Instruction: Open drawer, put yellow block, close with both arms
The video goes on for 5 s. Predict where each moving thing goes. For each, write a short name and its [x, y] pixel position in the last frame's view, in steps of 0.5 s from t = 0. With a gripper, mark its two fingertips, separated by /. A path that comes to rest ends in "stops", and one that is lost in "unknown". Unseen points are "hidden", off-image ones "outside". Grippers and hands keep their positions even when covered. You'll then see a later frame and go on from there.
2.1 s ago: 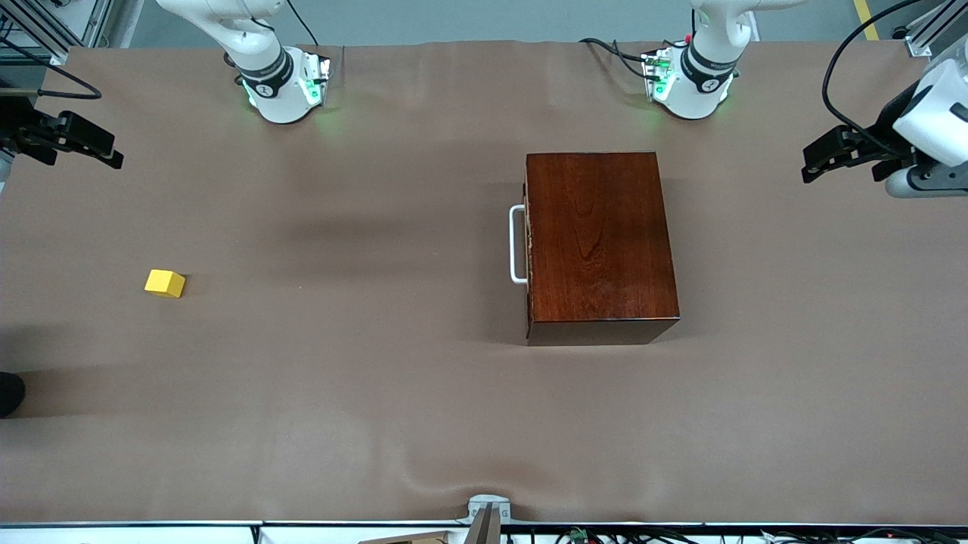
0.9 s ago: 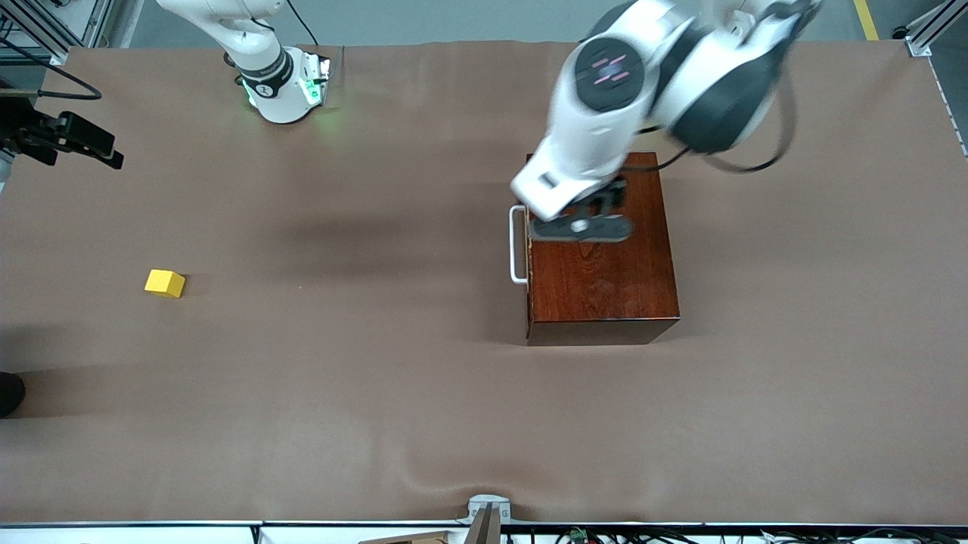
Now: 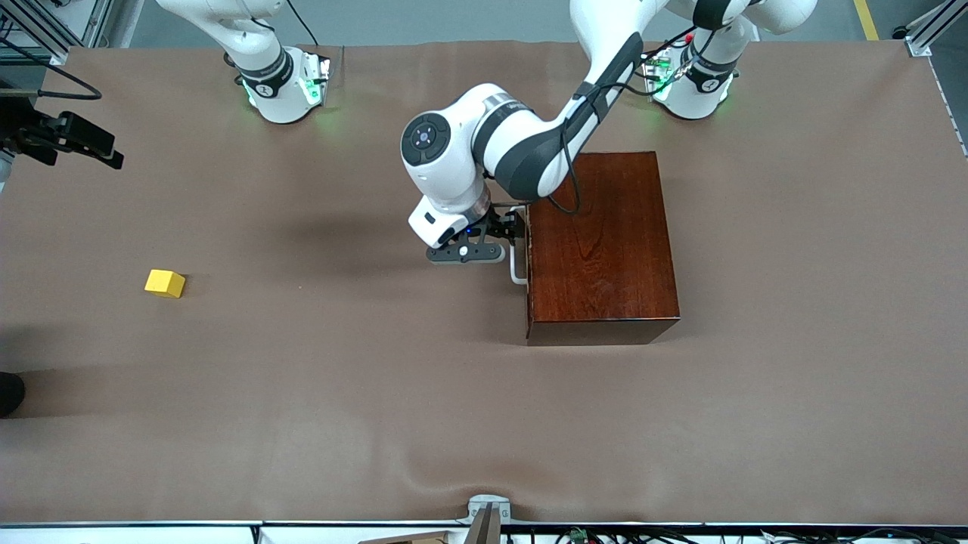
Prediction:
wooden drawer with white handle: [585, 246] [585, 246] [585, 246] [582, 246] [562, 246] [543, 246] [530, 246] [518, 246] stops
robot's left gripper: [467, 243]/[511, 241] [473, 249]/[515, 246] [474, 249]/[514, 243] [472, 251]/[512, 242] [447, 248]/[487, 242] [431, 249]/[472, 242] [416, 249]/[457, 243] [404, 250]/[446, 244] [405, 245]/[448, 238] [435, 213]/[486, 200] [616, 236]/[675, 217]
robot's right gripper: [57, 159]/[119, 163] [57, 159]/[119, 163] [57, 159]/[119, 163] [57, 159]/[119, 163] [57, 159]/[119, 163] [57, 159]/[119, 163] [57, 159]/[118, 163] [57, 159]/[118, 163] [50, 164]/[111, 168] [25, 194]/[86, 204] [48, 238]/[103, 248]

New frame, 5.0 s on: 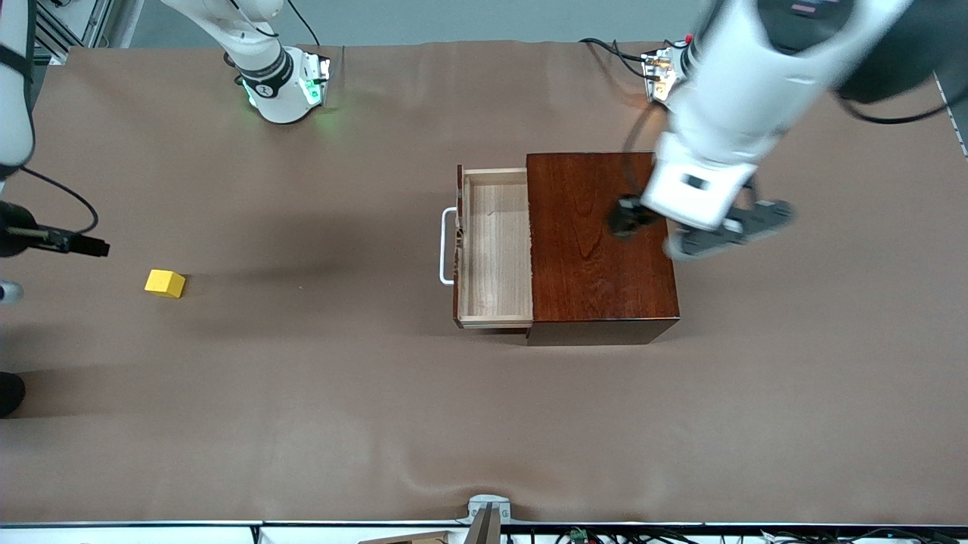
yellow block: [165, 283] [165, 283] [165, 283] [166, 284] [167, 282] [168, 278] [178, 270] [213, 249] [248, 229] [291, 212] [360, 208]
robot's left gripper: [625, 237]/[684, 218] [753, 239]/[814, 227] [814, 211]/[876, 202] [818, 198]/[881, 190] stops
robot's right gripper: [49, 240]/[104, 250] [86, 275]/[131, 282] [114, 286]/[155, 290] [134, 282]/[172, 284] [139, 281]/[173, 281] [147, 280]/[169, 280] [150, 270]/[172, 268] [174, 244]/[198, 248] [217, 222]/[242, 232] [277, 204]/[301, 219] [349, 180]/[369, 200]

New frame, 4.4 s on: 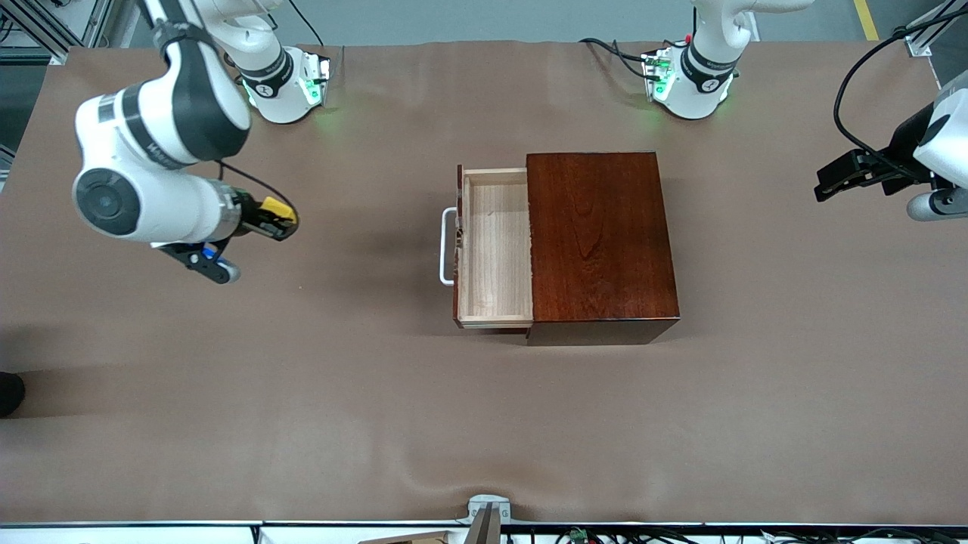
yellow block: [275, 213] [344, 209] [413, 206] [453, 208] [472, 216] [490, 224] [493, 227] stops
robot's left gripper: [820, 196]/[882, 190] [819, 196]/[881, 190] [818, 196]/[881, 190] [818, 196]/[881, 190] [819, 196]/[882, 190] [819, 196]/[882, 190] [819, 196]/[882, 189] [819, 196]/[882, 189] [811, 195]/[874, 190] [707, 182]/[768, 181] [584, 197]/[639, 187]
robot's right gripper: [263, 208]/[287, 222] [330, 185]/[352, 204] [410, 190]/[425, 213] [455, 202]/[464, 227] [485, 212]/[491, 237] [489, 215]/[495, 240] [492, 219]/[497, 243] [482, 218]/[495, 257] [461, 213]/[474, 256] [392, 221]/[419, 263] [315, 230]/[346, 272]

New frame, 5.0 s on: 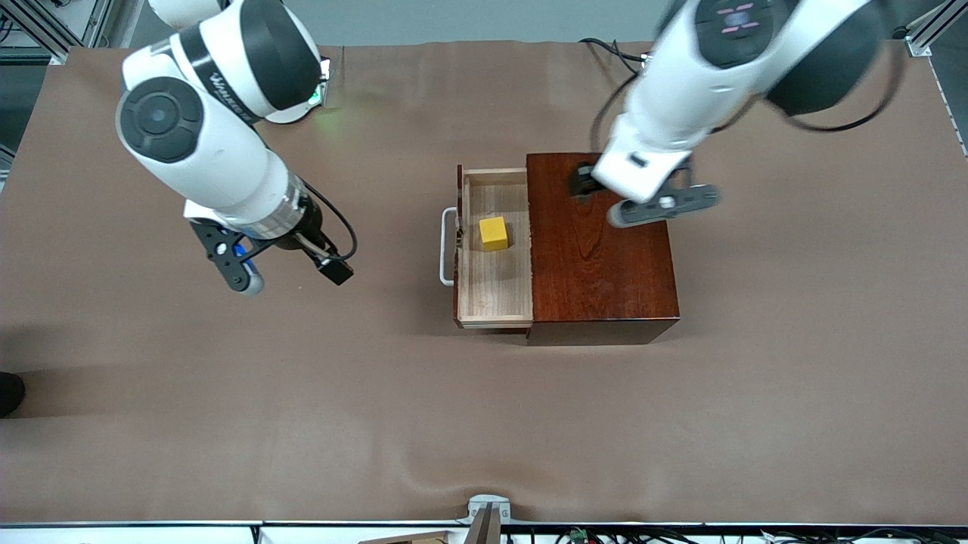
yellow block: [493, 233] [493, 233] [493, 233] [493, 233] [493, 233] [501, 233] [518, 233] [534, 233] hidden hidden hidden
wooden drawer with white handle: [516, 246] [516, 246] [516, 246] [516, 246] [516, 246] [524, 246] [542, 246] [562, 246] [577, 246] [585, 246] [585, 246]
robot's left gripper: [576, 199]/[631, 188] [460, 230]/[502, 206] [401, 253]/[431, 224] [402, 269]/[420, 237] [414, 272]/[430, 239] [422, 272]/[438, 238] [450, 280]/[462, 243] [468, 280]/[478, 241] [488, 280]/[497, 240] [495, 281]/[503, 240] [487, 267]/[511, 226]
robot's right gripper: [313, 230]/[344, 272] [225, 226]/[270, 256] [113, 204]/[168, 219] [55, 185]/[119, 188] [67, 180]/[132, 171] [42, 175]/[111, 165] [39, 180]/[107, 170] [16, 179]/[85, 169] [19, 179]/[87, 169] [19, 180]/[87, 170] [29, 188]/[95, 178]

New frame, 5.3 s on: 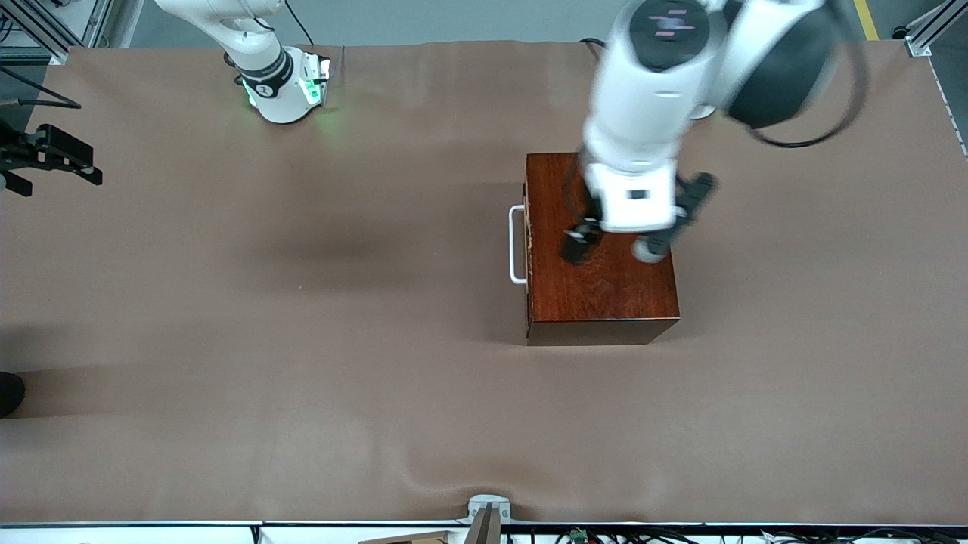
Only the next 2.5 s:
robot's left gripper: [575, 260]/[611, 219] [687, 240]/[740, 212] [774, 204]/[833, 190] [790, 168]/[854, 161] [821, 163]/[889, 160] [824, 163]/[892, 160]
robot's right gripper: [32, 189]/[98, 179] [31, 189]/[95, 179] [44, 196]/[105, 185] [54, 203]/[114, 191] stops

